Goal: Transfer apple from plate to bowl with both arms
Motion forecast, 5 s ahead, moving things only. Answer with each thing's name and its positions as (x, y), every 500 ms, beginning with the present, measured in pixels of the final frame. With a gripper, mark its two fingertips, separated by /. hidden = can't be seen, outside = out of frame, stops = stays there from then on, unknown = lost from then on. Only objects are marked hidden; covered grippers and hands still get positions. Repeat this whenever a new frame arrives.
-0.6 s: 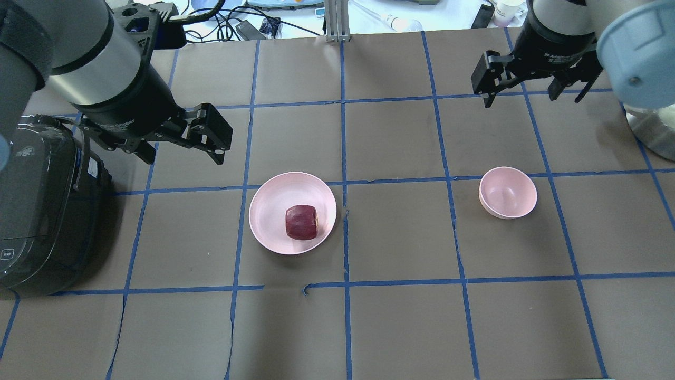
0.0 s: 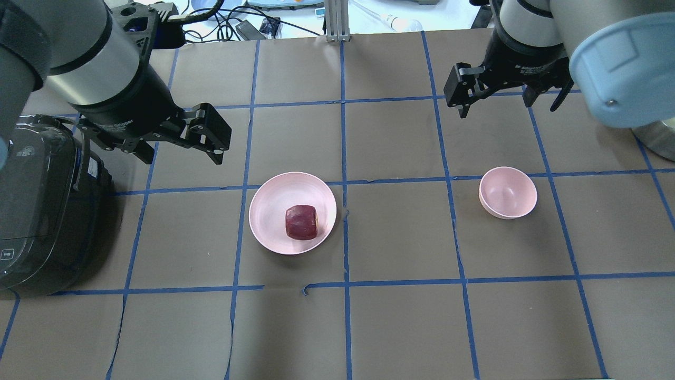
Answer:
robot's left gripper: (156, 159)/(219, 159) (157, 160)/(220, 160) (157, 160)/(220, 160) (156, 156)/(219, 155) (148, 118)/(212, 116) (156, 108)/(218, 106) (174, 111)/(232, 109) (231, 146)/(280, 141) (271, 197)/(314, 188) (278, 221)/(317, 212) (282, 227)/(320, 219)
robot's right gripper: (464, 112)/(524, 102) (466, 109)/(526, 99) (455, 118)/(516, 113) (458, 122)/(519, 121) (462, 126)/(523, 125) (465, 123)/(526, 123) (467, 118)/(529, 118) (519, 106)/(578, 114) (527, 122)/(575, 129) (523, 163)/(563, 162) (517, 184)/(555, 183)

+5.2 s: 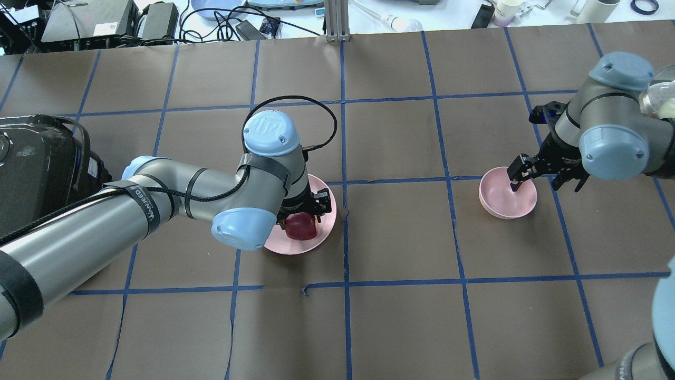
dark red apple: (301, 222) (300, 196) (300, 170) (311, 161) (335, 172) (358, 183) (385, 194) (401, 203) (405, 209) (403, 202) (404, 208)
small pink bowl: (507, 192) (502, 184) (497, 175) (466, 173) (437, 188) (409, 203) stops
robot's left gripper: (284, 226)/(319, 219) (288, 210)/(317, 205) (286, 172)/(317, 167) (285, 155)/(318, 150) (294, 163)/(326, 156) (338, 188)/(367, 173) (375, 203)/(402, 185) (389, 212)/(416, 196) (392, 219)/(418, 204) (385, 212)/(421, 192) (377, 173)/(419, 151)
robot's right gripper: (514, 187)/(552, 186) (513, 188)/(540, 188) (520, 183)/(522, 183) (460, 173)/(463, 174) (418, 199)/(420, 199) (418, 208)/(421, 208) (427, 193)/(453, 195) (478, 161)/(520, 162) (495, 142)/(542, 141) (508, 116)/(559, 116) (498, 100)/(554, 98)

